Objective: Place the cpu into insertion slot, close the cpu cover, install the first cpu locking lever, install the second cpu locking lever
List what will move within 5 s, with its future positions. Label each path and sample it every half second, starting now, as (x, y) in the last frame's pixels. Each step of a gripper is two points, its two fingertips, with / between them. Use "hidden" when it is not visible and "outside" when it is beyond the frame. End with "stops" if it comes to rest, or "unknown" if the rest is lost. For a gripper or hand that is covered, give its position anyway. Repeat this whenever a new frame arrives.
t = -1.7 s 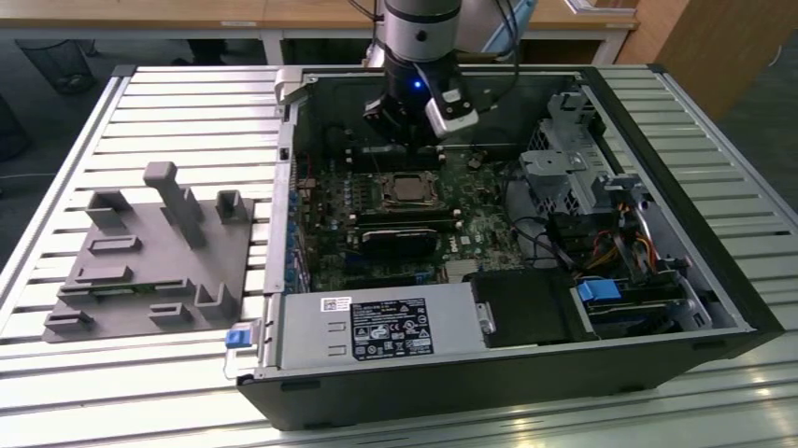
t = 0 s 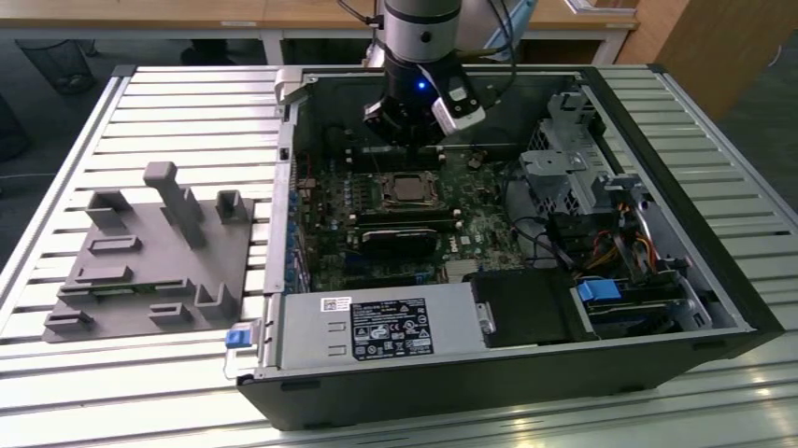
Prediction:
gripper: (410, 170)/(410, 170) (408, 170)/(407, 170) (404, 170)/(404, 170) (401, 170)/(401, 170) (398, 170)/(398, 170) (395, 170)/(394, 170) (392, 170)/(391, 170) (388, 170)/(388, 170) (386, 170)/(386, 170) stops

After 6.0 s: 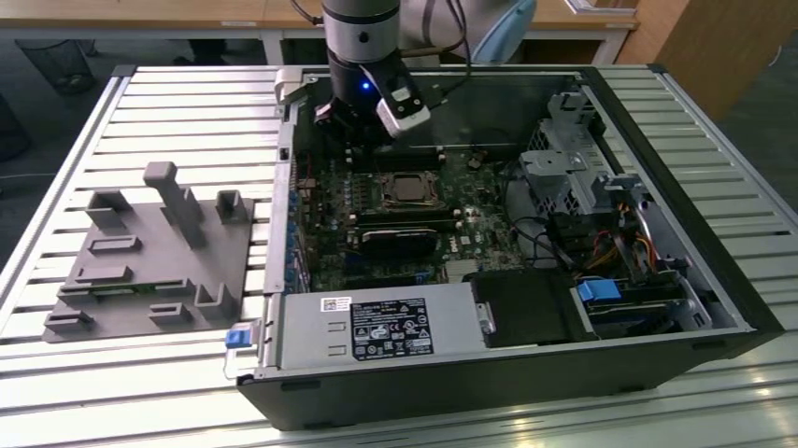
gripper: (370, 171)/(370, 171) (366, 170)/(366, 170) (365, 167)/(365, 167) (364, 164)/(363, 164) (363, 161)/(362, 161) (362, 158)/(362, 159) (364, 158)/(364, 158) (373, 158)/(373, 158) (381, 158)/(381, 158) (389, 158)/(388, 158) (390, 158)/(390, 158)

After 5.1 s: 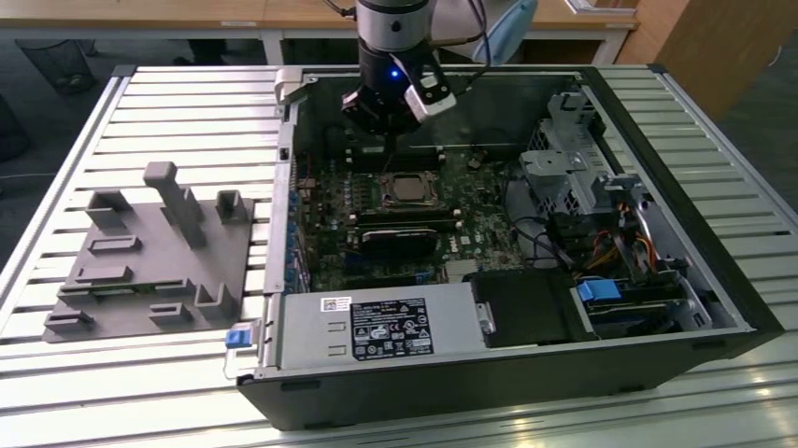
gripper: (390, 158)/(390, 158) (393, 158)/(392, 158) (397, 159)/(397, 159) (398, 160)/(397, 160) (398, 160)/(397, 160) (398, 159)/(397, 160) (400, 160)/(399, 160) (403, 160)/(403, 160) (408, 162)/(408, 162) stops

